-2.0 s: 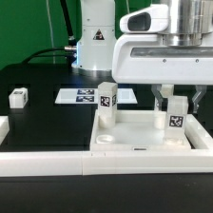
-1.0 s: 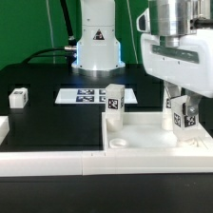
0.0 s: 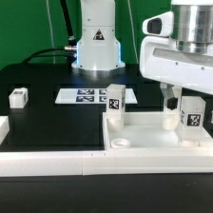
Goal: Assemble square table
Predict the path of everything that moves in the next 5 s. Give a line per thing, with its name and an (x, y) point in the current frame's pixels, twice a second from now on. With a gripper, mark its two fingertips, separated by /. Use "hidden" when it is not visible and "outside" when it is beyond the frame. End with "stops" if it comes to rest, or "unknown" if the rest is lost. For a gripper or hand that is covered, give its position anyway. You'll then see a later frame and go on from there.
gripper: (175, 109)/(209, 119) (177, 112)/outside (187, 114)/(205, 117) (190, 114)/(203, 119) (193, 114)/(201, 121) (181, 113)/(211, 119) (173, 116)/outside (183, 117)/(201, 119) (179, 117)/(192, 121) (180, 117)/(187, 122) (176, 117)/(210, 122)

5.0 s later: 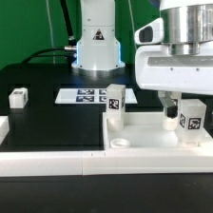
white table leg: (191, 122) (191, 122) (190, 122) (189, 121) (187, 122) (188, 123) (188, 123) (188, 123) (188, 124) (189, 124) (191, 124)
gripper: (176, 117)/(210, 122) (170, 119)/(211, 118) (172, 121)/(198, 121) (178, 120)/(195, 122) (177, 120)/(184, 124) (173, 119)/(190, 126) (168, 117)/(206, 120) (170, 120)/(206, 121) (181, 119)/(198, 122) (184, 118)/(191, 123) (180, 117)/(201, 121)

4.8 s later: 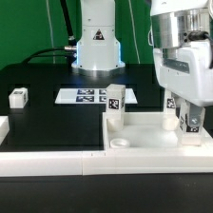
white table leg: (191, 124) (191, 124) (191, 124) (189, 124) (187, 124) (186, 124) (188, 125) (190, 125) stops
gripper: (184, 118)/(191, 123) (169, 119)/(206, 122) (169, 121)/(211, 119) (180, 120)/(198, 121) (181, 118)/(192, 122) (182, 118)/(187, 123) (189, 118)/(184, 123) (193, 118)/(186, 123) (188, 115)/(201, 125) (174, 119)/(211, 124) (181, 121)/(198, 124)

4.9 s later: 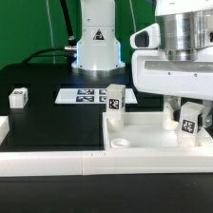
gripper: (179, 120)/(204, 124) (181, 119)/(187, 125) (186, 118)/(185, 125) (185, 116)/(183, 129) (171, 89)/(170, 99) (168, 90)/(169, 100) (122, 76)/(131, 80) (113, 79)/(135, 80) (57, 79)/(87, 78) (51, 80)/(85, 78) (22, 93)/(53, 92)

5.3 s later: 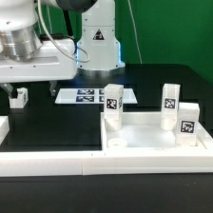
white table leg: (19, 98) (19, 98) (19, 98) (19, 98) (18, 98) (20, 95) (28, 59) (24, 65) (28, 61) (31, 60) (46, 55)
gripper: (17, 96)/(46, 95) (4, 96)/(32, 94) (2, 95)/(30, 93) (2, 97)/(29, 95) (9, 96)/(22, 95) (10, 96)/(22, 95) (16, 66)/(29, 64) (15, 60)/(29, 59) (20, 49)/(36, 49) (25, 49)/(43, 50) (34, 35)/(53, 37)

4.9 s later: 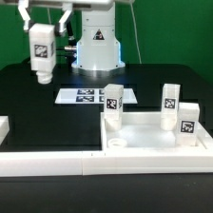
white square tabletop: (150, 133) (150, 133) (150, 133) (150, 133) (150, 133) (150, 133) (150, 133) (145, 133) (140, 133) stops
white table leg: (113, 105) (113, 105) (113, 105) (113, 105) (113, 105) (113, 105) (114, 105) (110, 105) (103, 105) stops
white table leg: (170, 104) (170, 104) (170, 104) (170, 104) (170, 104) (170, 104) (170, 104) (166, 104) (159, 104) stops
white table leg: (188, 125) (188, 125) (188, 125) (188, 125) (188, 125) (188, 125) (187, 125) (182, 125) (177, 124) stops
white table leg: (43, 53) (60, 64) (116, 82) (103, 90) (103, 101) (113, 112) (116, 117) (112, 123) (108, 126) stops
gripper: (38, 34)/(57, 35) (42, 39)/(60, 41) (107, 63)/(126, 63) (82, 67)/(101, 69) (102, 82)/(121, 82) (109, 93)/(127, 93) (107, 98)/(126, 98) (108, 104)/(126, 104) (97, 108)/(123, 108) (89, 108)/(130, 109) (89, 108)/(130, 109)

